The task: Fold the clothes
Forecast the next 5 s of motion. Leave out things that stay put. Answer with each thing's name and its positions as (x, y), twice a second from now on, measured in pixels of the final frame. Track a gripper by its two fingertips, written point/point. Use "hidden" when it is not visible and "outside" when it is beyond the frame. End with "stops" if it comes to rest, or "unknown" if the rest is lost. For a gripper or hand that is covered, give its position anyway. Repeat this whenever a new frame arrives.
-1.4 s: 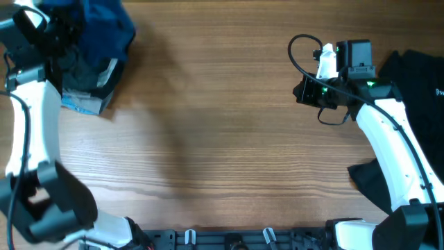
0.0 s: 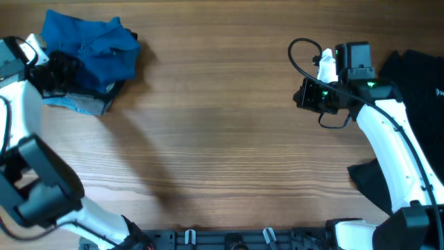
robot's left gripper: (70, 67)/(78, 59) (71, 81)/(119, 89) (67, 97)/(116, 101) (67, 97)/(116, 102) (67, 97)/(116, 102) (67, 97)/(116, 102) (67, 97)/(116, 102) (87, 117)/(136, 128) (111, 133)/(155, 146) (130, 129)/(167, 140) (131, 129)/(167, 141)
robot's right gripper: (294, 97)/(294, 97) (316, 107)/(339, 105) (311, 116)/(345, 116) (319, 109)/(367, 88) (297, 139)/(334, 124) (294, 139)/(329, 125) stops

